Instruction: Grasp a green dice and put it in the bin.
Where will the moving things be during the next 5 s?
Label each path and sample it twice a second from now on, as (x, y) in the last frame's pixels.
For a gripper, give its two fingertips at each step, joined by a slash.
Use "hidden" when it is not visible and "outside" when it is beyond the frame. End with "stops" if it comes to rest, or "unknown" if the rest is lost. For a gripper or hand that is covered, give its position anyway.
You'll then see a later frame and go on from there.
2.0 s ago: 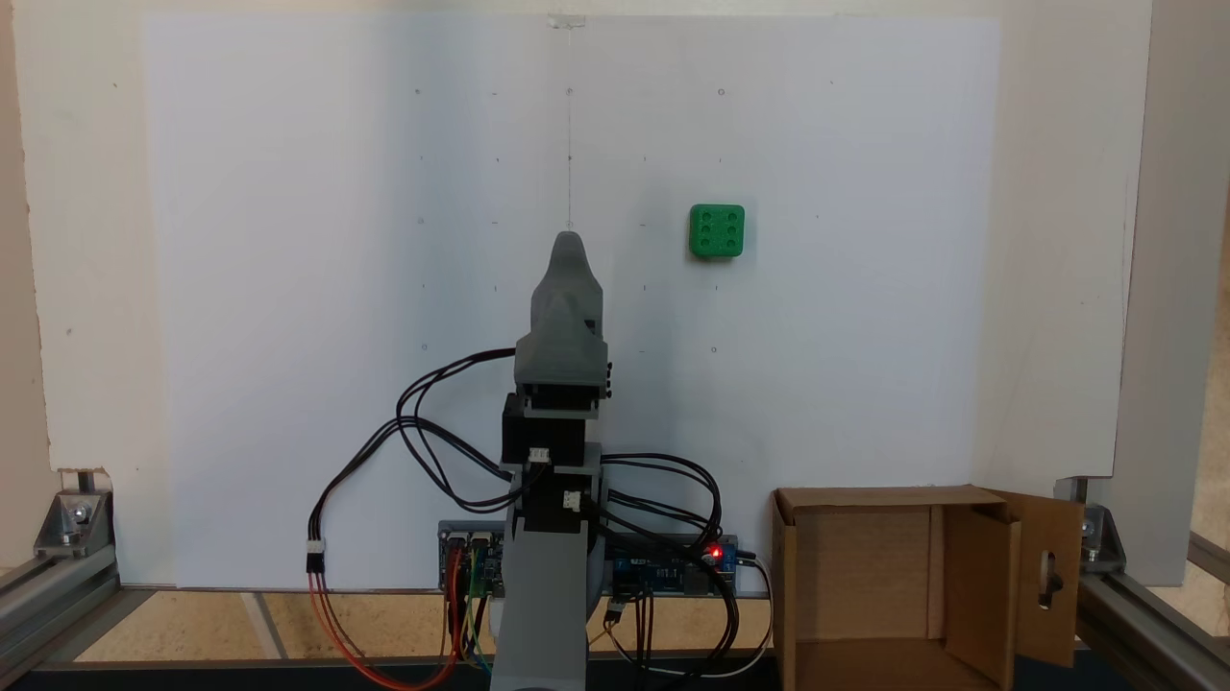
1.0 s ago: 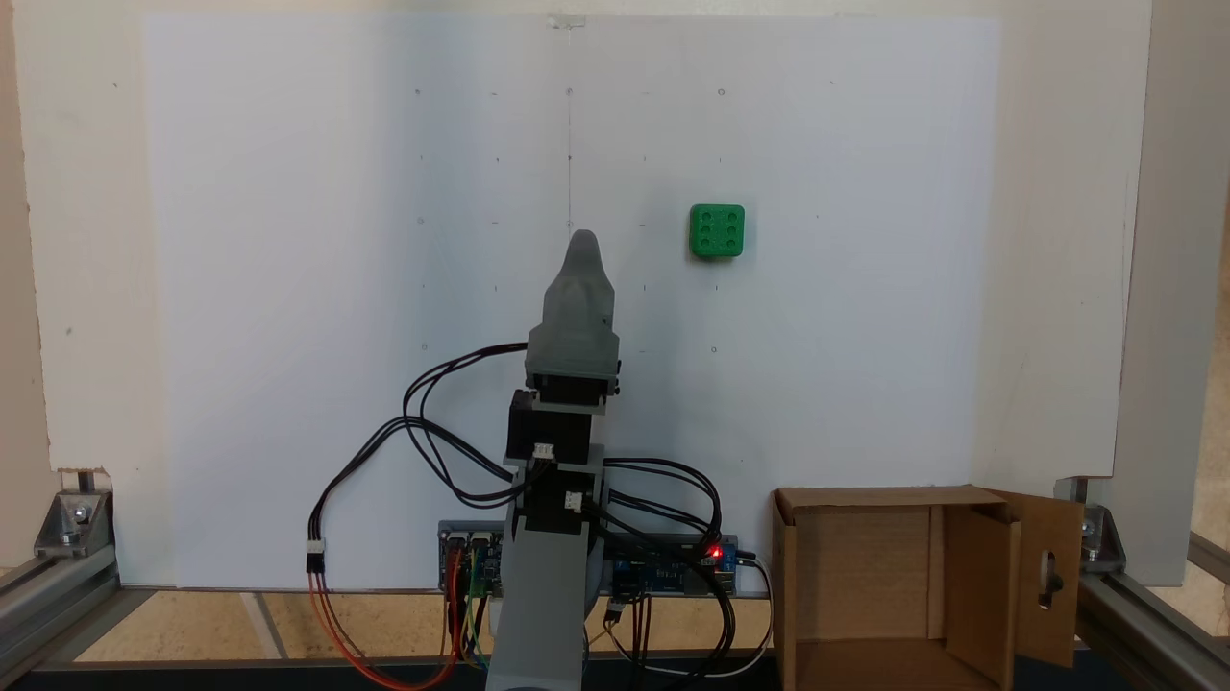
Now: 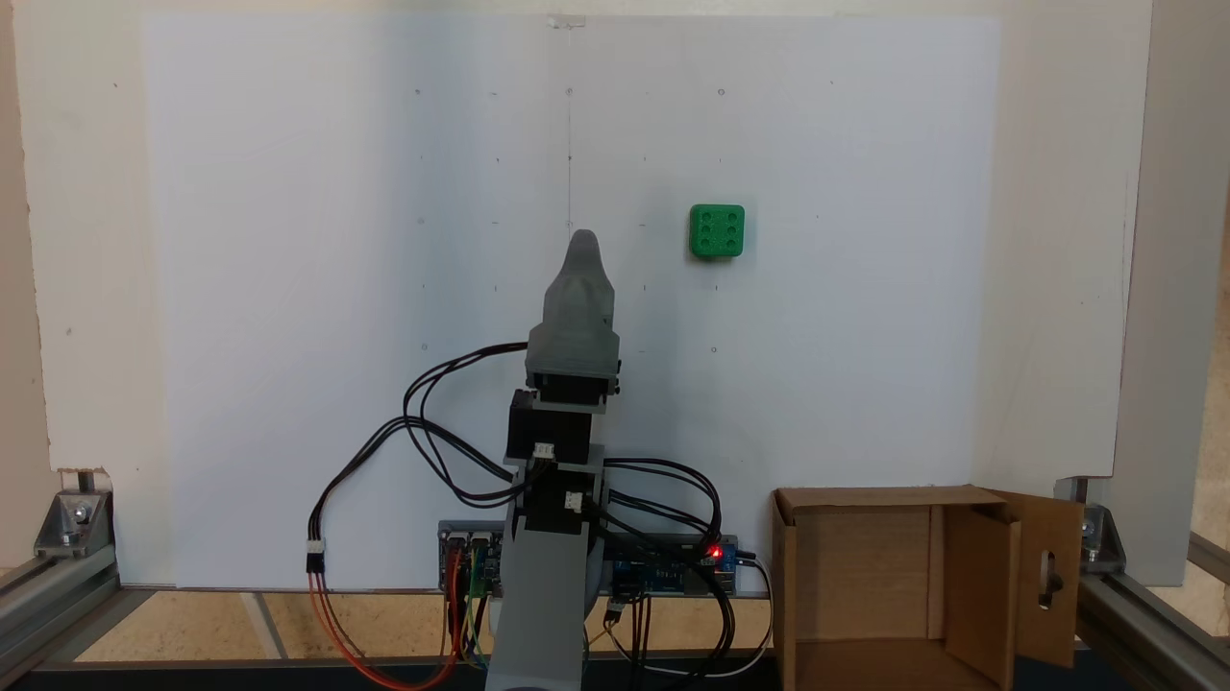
gripper: (570, 290)/(576, 258) (568, 202)/(573, 195) (618, 159)/(610, 206) (692, 198)/(674, 286) (711, 207)/(699, 300) (726, 189)/(716, 280) (731, 186)/(720, 275) (736, 171)/(725, 256) (735, 161)/(725, 245) (726, 156)/(719, 238) (727, 150)/(720, 228)

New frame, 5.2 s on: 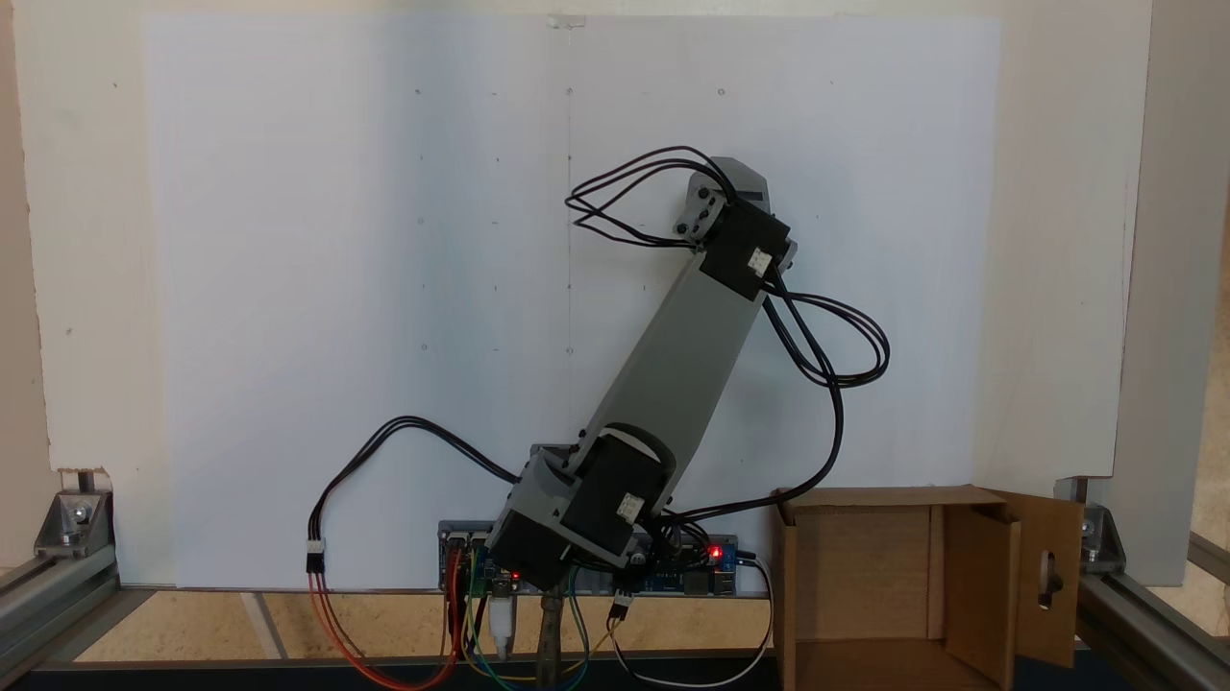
green dice: hidden hidden (719, 234) hidden hidden hidden (848, 551) stops
gripper: (724, 152)/(719, 227) (728, 164)/(721, 229) (731, 190)/(726, 227) (773, 159)/(758, 203) (972, 394)/(927, 414) (930, 589)/(887, 587) (1111, 592)/(1001, 571) (866, 121)/(804, 180) (598, 150)/(596, 177) (591, 188)/(594, 177) (539, 266)/(546, 231)

